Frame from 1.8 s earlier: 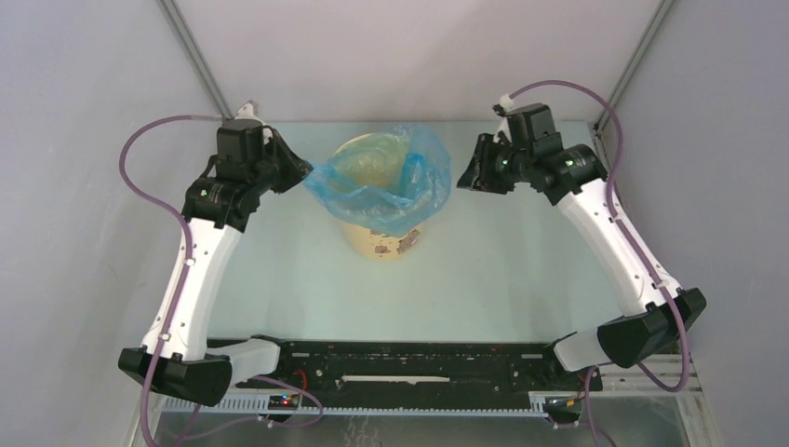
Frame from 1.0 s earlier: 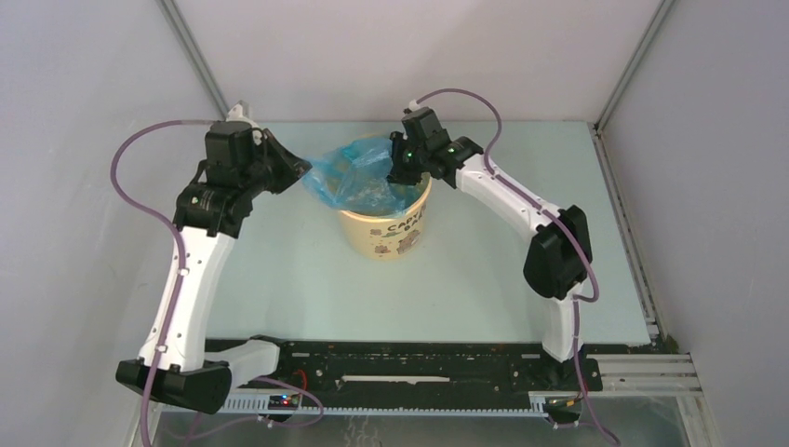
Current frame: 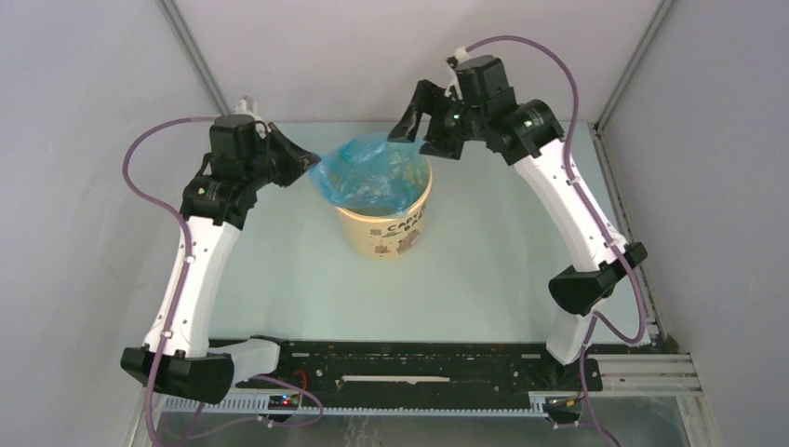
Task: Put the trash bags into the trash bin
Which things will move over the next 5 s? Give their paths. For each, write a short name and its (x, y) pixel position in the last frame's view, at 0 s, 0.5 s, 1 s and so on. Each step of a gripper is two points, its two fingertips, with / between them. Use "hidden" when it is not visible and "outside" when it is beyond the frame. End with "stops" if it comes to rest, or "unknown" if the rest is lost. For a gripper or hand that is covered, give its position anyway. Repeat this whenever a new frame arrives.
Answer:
blue plastic trash bag: (370, 174) (369, 179) (372, 188) (374, 183) (374, 184) (374, 183) (374, 179) (374, 178) (376, 184) stops
robot's left gripper: (318, 157)/(318, 157) (321, 163)/(321, 163) (331, 180)/(331, 180) (323, 171)/(323, 171) (321, 172)/(321, 172) (321, 173)/(321, 173) (307, 192)/(328, 172) (321, 193)/(321, 193) (324, 218)/(324, 218) (329, 225)/(329, 225) (309, 235)/(329, 221)
robot's right gripper: (391, 138)/(420, 149) (374, 166)/(388, 170) (377, 190)/(387, 190) (379, 150)/(399, 153) (370, 158)/(396, 158) (391, 158)/(393, 158) (406, 157)/(406, 157) (413, 175)/(413, 175) (433, 199)/(433, 199) (435, 209)/(435, 209) (437, 205)/(454, 206)

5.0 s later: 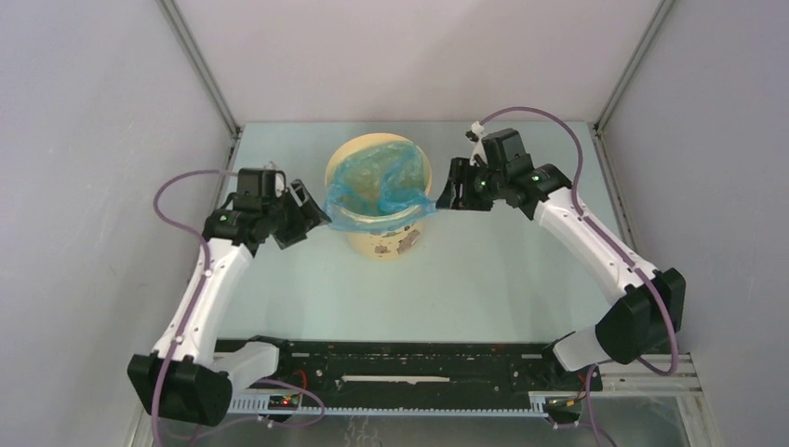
robot's left gripper: (306, 234)/(328, 219) (290, 185)/(323, 174) (305, 181)/(339, 178) (301, 185)/(336, 181) (300, 185)/(335, 181) (301, 187)/(337, 183) (316, 186)/(348, 187) (330, 181)/(363, 195) (335, 182)/(360, 197) (336, 179)/(336, 179) (303, 175)/(303, 175)
robot's right gripper: (438, 205)/(455, 206) (400, 192)/(421, 177) (382, 222)/(395, 205) (384, 209)/(401, 188) (378, 207)/(389, 194) (384, 201)/(385, 201) (415, 179)/(415, 179) (415, 179)/(415, 179) (415, 178)/(415, 178) (422, 170)/(422, 170) (452, 157)/(452, 157)

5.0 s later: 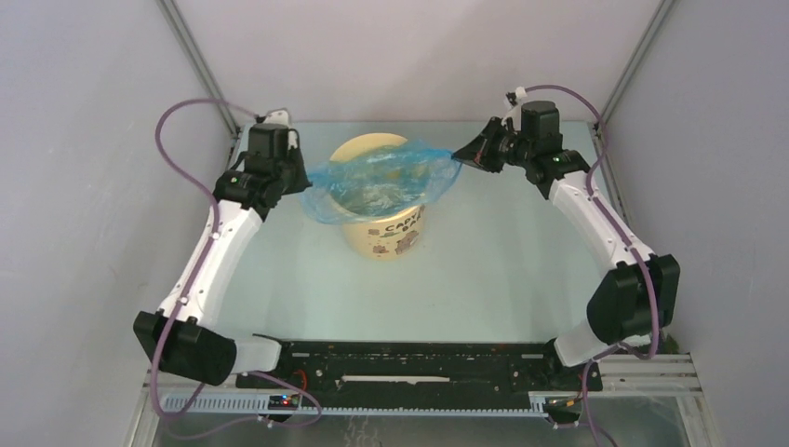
robot's left gripper: (303, 178)/(303, 178) (323, 200)/(323, 200) (322, 189)/(322, 189) (323, 191)/(323, 191) (320, 192)/(320, 192) (319, 191)/(319, 191) (318, 188)/(319, 188) (305, 193)/(323, 179) (304, 191)/(318, 180) (311, 187)/(314, 185) (310, 174)/(311, 173)
robot's right gripper: (453, 157)/(453, 157) (447, 172)/(450, 175) (449, 146)/(465, 147) (408, 164)/(419, 150) (381, 165)/(391, 152) (374, 162)/(386, 151) (374, 160)/(374, 160) (385, 140)/(385, 140) (390, 122)/(390, 122) (394, 123)/(394, 123) (396, 114)/(396, 114)

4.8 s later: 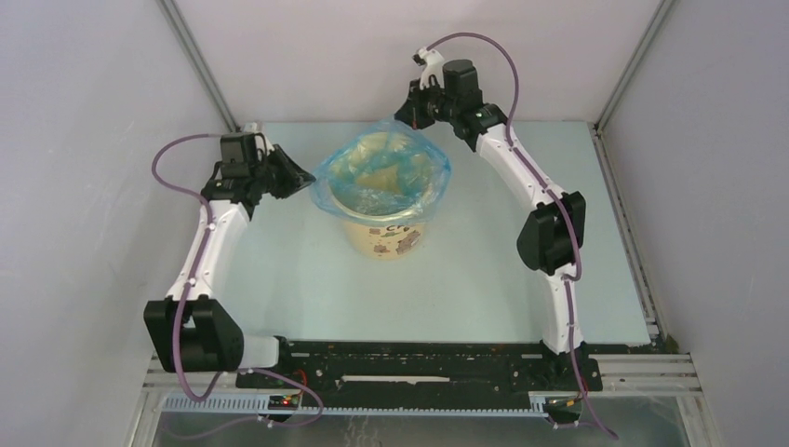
blue plastic trash bag: (382, 175) (382, 176) (382, 176) (383, 177) (383, 178) (383, 178) (382, 180) (381, 186) (382, 193) stops
robot's left gripper: (310, 180)/(313, 178) (313, 175)/(313, 174) (323, 198)/(324, 197) (326, 204)/(328, 202) (326, 209)/(328, 207) (327, 207)/(327, 207) (333, 216)/(333, 216) (326, 228)/(326, 228) (329, 231)/(329, 231) (339, 232)/(339, 232) (305, 240)/(327, 226)
robot's right gripper: (397, 115)/(397, 115) (398, 118)/(398, 118) (409, 138)/(410, 138) (447, 132)/(467, 143) (439, 174)/(448, 185) (443, 189)/(443, 189) (431, 203)/(431, 203) (442, 205)/(442, 205) (434, 207)/(434, 207) (433, 209)/(436, 212) (468, 186)/(487, 196)

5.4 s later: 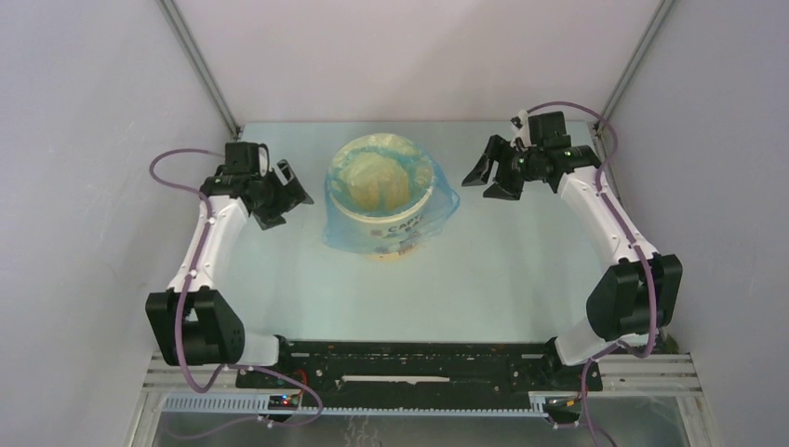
blue plastic trash bag: (386, 195) (389, 199) (397, 209) (404, 218) (405, 221) (403, 218) (401, 215) (401, 215) (402, 215) (399, 212) (389, 203)
cream printed trash bin: (382, 196) (387, 200) (399, 209) (404, 216) (405, 219) (405, 217) (405, 216) (404, 216) (404, 216) (401, 213) (392, 205)
robot's left gripper: (286, 219)/(311, 201) (317, 195)/(330, 176) (341, 204)/(356, 186) (343, 226)/(359, 208) (317, 230)/(341, 210) (313, 237)/(338, 217) (313, 239)/(338, 220) (317, 243)/(342, 224) (320, 245)/(344, 226) (317, 247)/(342, 228) (293, 239)/(323, 221)
robot's right gripper: (464, 184)/(483, 194) (437, 195)/(447, 204) (449, 200)/(463, 213) (461, 154)/(483, 161) (393, 218)/(420, 207) (392, 242)/(417, 231) (392, 251)/(417, 240) (390, 230)/(416, 220) (406, 231)/(426, 223) (392, 239)/(415, 231) (385, 233)/(408, 225)

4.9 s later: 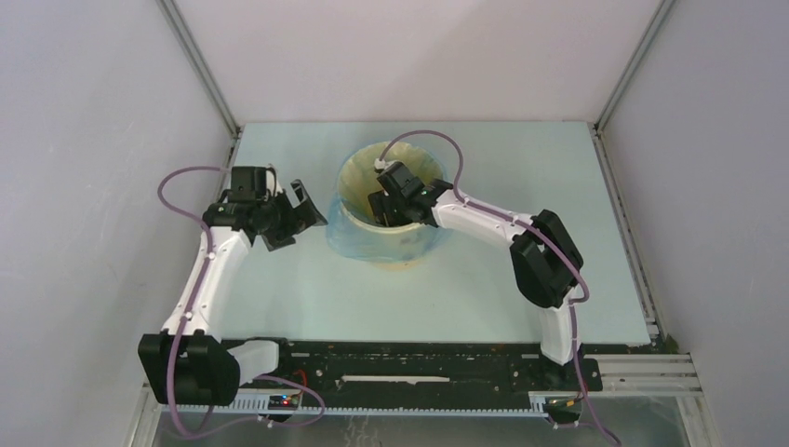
blue plastic trash bag: (388, 202) (389, 203) (389, 203) (389, 201) (389, 200) (389, 200) (390, 200) (379, 191) (353, 169) (332, 152) (325, 146)
cream printed trash bin: (392, 205) (392, 205) (392, 204) (391, 202) (391, 201) (391, 201) (391, 201) (379, 192) (353, 171) (333, 154) (327, 148)
robot's left gripper: (296, 239)/(325, 222) (298, 239)/(327, 222) (302, 237)/(330, 220) (302, 237)/(330, 220) (301, 237)/(329, 220) (287, 239)/(317, 221) (293, 239)/(320, 219) (304, 234)/(325, 210) (292, 247)/(313, 222) (282, 238)/(305, 213) (263, 185)/(289, 166)
robot's right gripper: (383, 230)/(406, 223) (388, 228)/(413, 219) (378, 210)/(399, 204) (387, 235)/(408, 227) (381, 223)/(405, 214) (392, 183)/(425, 175) (473, 216)/(505, 215) (440, 254)/(461, 266) (407, 235)/(422, 254) (358, 190)/(376, 211) (445, 196)/(474, 200)

